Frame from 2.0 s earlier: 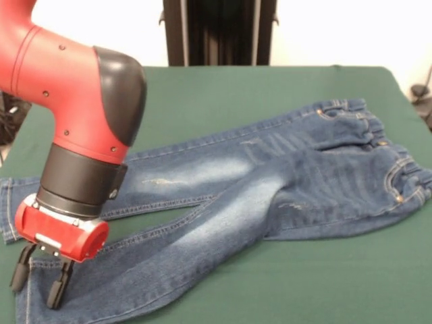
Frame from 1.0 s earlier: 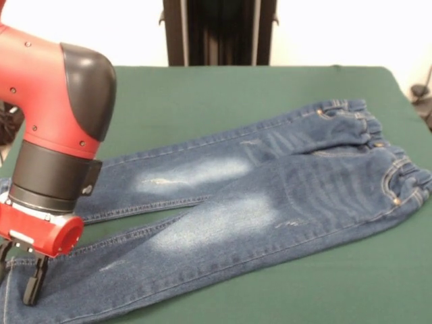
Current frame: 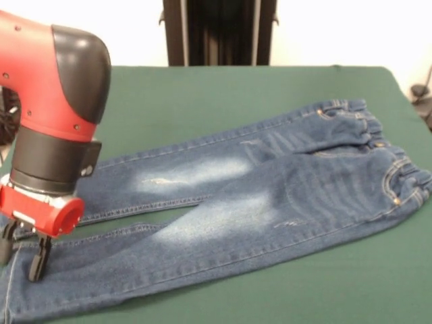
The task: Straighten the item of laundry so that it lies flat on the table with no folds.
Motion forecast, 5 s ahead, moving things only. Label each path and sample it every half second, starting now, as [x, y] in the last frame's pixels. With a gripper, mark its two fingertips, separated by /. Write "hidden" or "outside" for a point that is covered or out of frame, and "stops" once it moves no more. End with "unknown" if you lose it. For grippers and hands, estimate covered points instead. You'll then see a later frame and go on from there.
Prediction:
blue jeans: [211, 202] [219, 193] [222, 190] [221, 191] [218, 193] stops
robot gripper: [3, 263]/[34, 280] [29, 207]/[57, 224] [37, 194]/[64, 212] [35, 202]/[62, 221] [20, 217]/[47, 237] [10, 228]/[38, 249] [7, 232]/[35, 253] [5, 235]/[34, 254] [3, 237]/[36, 250] stops

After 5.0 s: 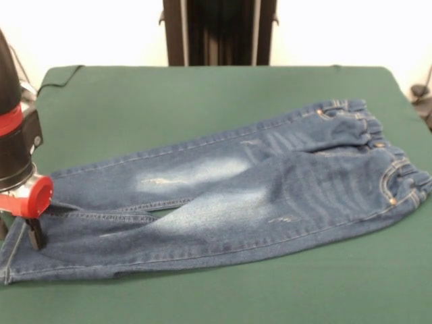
robot gripper: [3, 239]/[39, 248] [1, 246]/[39, 256] [5, 258]/[45, 267] [12, 264]/[57, 267] [13, 270]/[59, 272] [7, 280]/[52, 283] [6, 284]/[51, 286] [8, 287]/[55, 289] [35, 260]/[84, 262] [56, 211]/[106, 215] [53, 155]/[105, 165]

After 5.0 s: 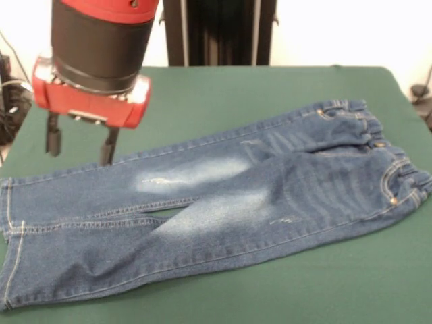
robot gripper: [53, 155]/[105, 165] [99, 144]/[142, 161] [125, 163]/[164, 181] [151, 184]/[188, 200] [171, 188]/[205, 205] [187, 192]/[218, 210] [203, 194]/[235, 212] [204, 205]/[236, 218] [205, 212]/[238, 224] [205, 218]/[239, 230] [205, 223]/[240, 236]

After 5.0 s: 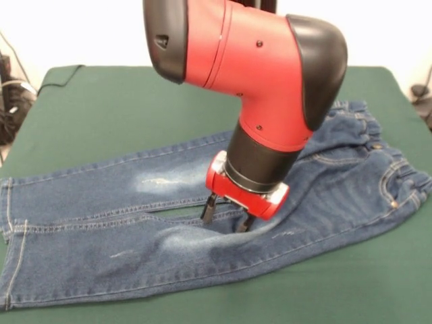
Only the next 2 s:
robot gripper: [205, 223]/[240, 236] [188, 214]/[222, 231] [163, 233]/[195, 254] [164, 255]/[196, 275] [165, 258]/[196, 279]

